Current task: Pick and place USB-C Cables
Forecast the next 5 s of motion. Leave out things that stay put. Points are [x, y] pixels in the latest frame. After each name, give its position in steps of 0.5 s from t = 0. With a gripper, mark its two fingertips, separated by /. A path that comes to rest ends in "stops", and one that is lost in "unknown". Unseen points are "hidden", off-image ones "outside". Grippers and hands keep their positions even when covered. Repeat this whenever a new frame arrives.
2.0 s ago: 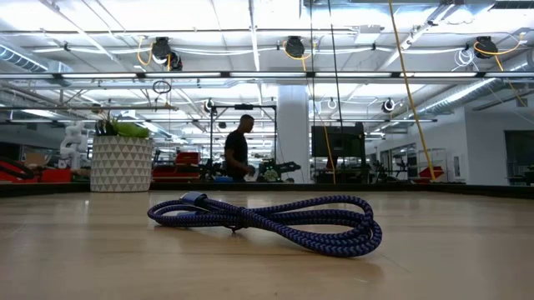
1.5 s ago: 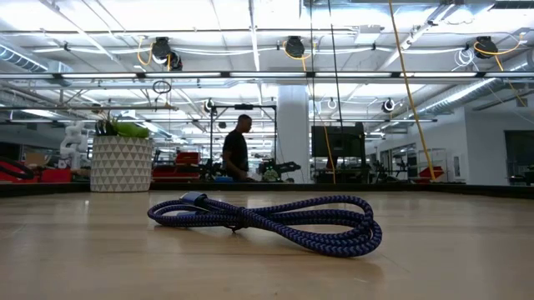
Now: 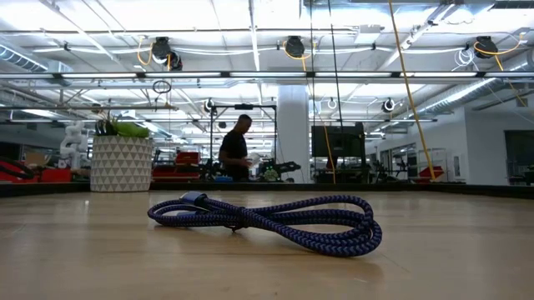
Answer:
purple braided USB-C cable: [264, 224] [264, 224] [264, 224] [264, 224] [264, 224] [262, 221] [258, 217] [246, 200] [234, 182] hidden hidden
robot's left gripper: outside outside [252, 12]/outside [281, 113]/[258, 115] [270, 127]/[245, 138] [236, 200]/[207, 229] [227, 219]/[211, 235] [229, 229]/[225, 232] [207, 196]/[204, 197] [191, 39]/[187, 36] outside

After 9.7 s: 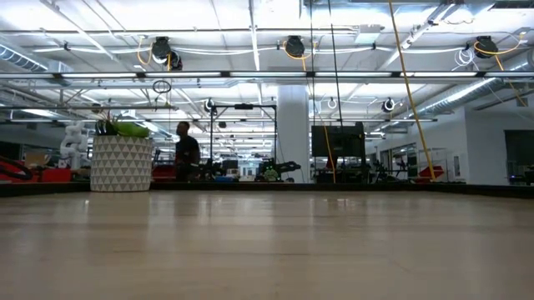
robot's left gripper: outside outside outside outside outside outside outside outside outside outside [223, 1]/outside
robot's right gripper: outside outside outside outside outside outside outside outside outside outside [426, 19]/[426, 19]

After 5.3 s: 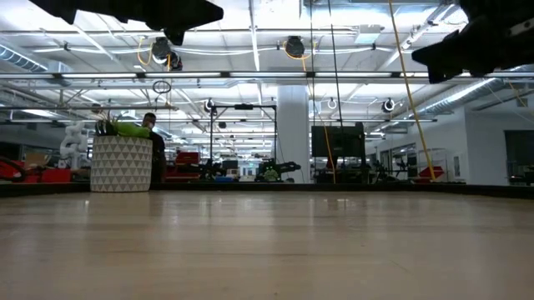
robot's left gripper: [222, 15]/[222, 14] [220, 22]/[220, 21] [214, 40]/[214, 39] [182, 57]/[182, 56] [156, 66]/[156, 66] [151, 58]/[151, 58] [147, 54]/[147, 54] [145, 59]/[145, 58] [145, 58]/[145, 58] [142, 56]/[142, 56] [130, 51]/[130, 51]
robot's right gripper: [416, 48]/[416, 48] [411, 65]/[411, 65] [409, 76]/[409, 76] [408, 83]/[408, 83] [408, 79]/[408, 79] [417, 76]/[417, 76] [420, 74]/[420, 74] [420, 74]/[420, 74] [419, 79]/[419, 79] stops

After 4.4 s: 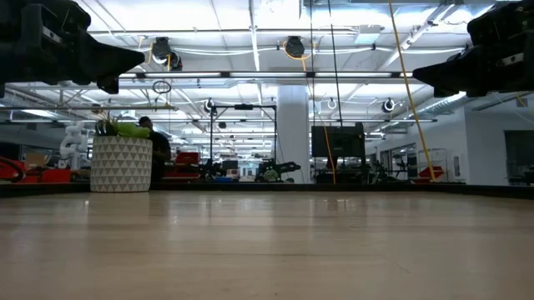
robot's left gripper: [144, 58]/[144, 58] [132, 51]/[132, 50] [127, 60]/[126, 60] [126, 71]/[126, 71] stops

